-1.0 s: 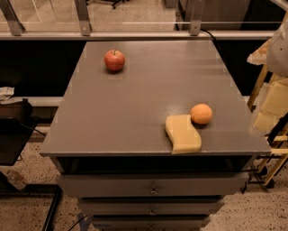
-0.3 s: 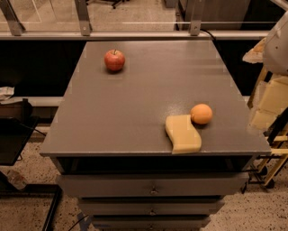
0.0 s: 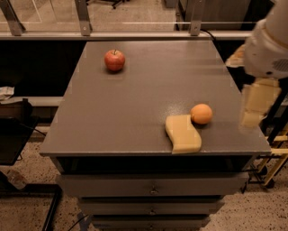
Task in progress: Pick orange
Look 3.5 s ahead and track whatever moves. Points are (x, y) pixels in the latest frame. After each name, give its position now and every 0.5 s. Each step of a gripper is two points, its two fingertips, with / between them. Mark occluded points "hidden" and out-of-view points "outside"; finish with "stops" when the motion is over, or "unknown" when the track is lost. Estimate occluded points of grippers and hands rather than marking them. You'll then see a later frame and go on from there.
orange: (201, 114) (201, 114) (201, 114) (201, 114) (201, 114) (199, 113) (200, 106) (202, 100)
robot gripper: (226, 65)/(246, 132) (196, 78)/(227, 131) (184, 85)/(219, 130) (182, 88)/(219, 130) (188, 96)/(215, 127) (193, 104)/(208, 123) (196, 98)/(210, 116) (198, 92)/(212, 111)

